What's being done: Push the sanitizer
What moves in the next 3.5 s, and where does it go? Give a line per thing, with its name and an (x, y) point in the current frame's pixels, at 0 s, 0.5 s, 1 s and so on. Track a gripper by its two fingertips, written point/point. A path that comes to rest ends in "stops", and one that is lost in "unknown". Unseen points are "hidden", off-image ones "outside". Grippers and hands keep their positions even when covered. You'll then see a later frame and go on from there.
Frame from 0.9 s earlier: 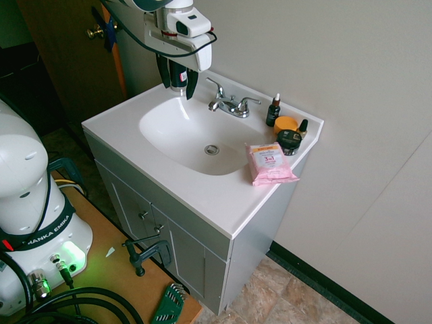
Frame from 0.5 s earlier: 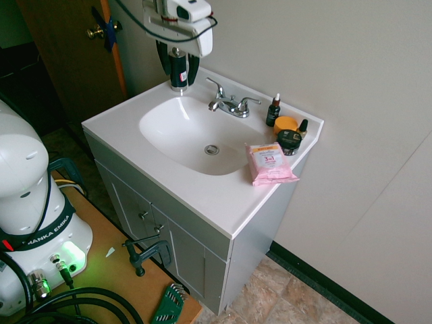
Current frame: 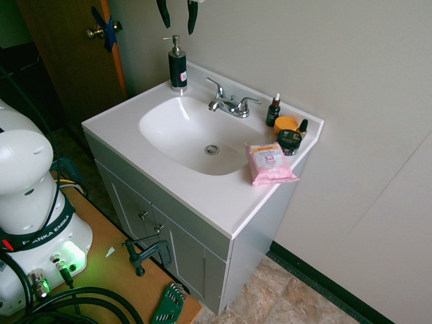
gripper: (192, 31)/(171, 24) (186, 24)/(169, 20) (183, 25)/(173, 23) (177, 33)/(176, 33) (177, 36)/(177, 36) (182, 25)/(182, 25) (190, 29)/(190, 29) (189, 66)/(184, 64)

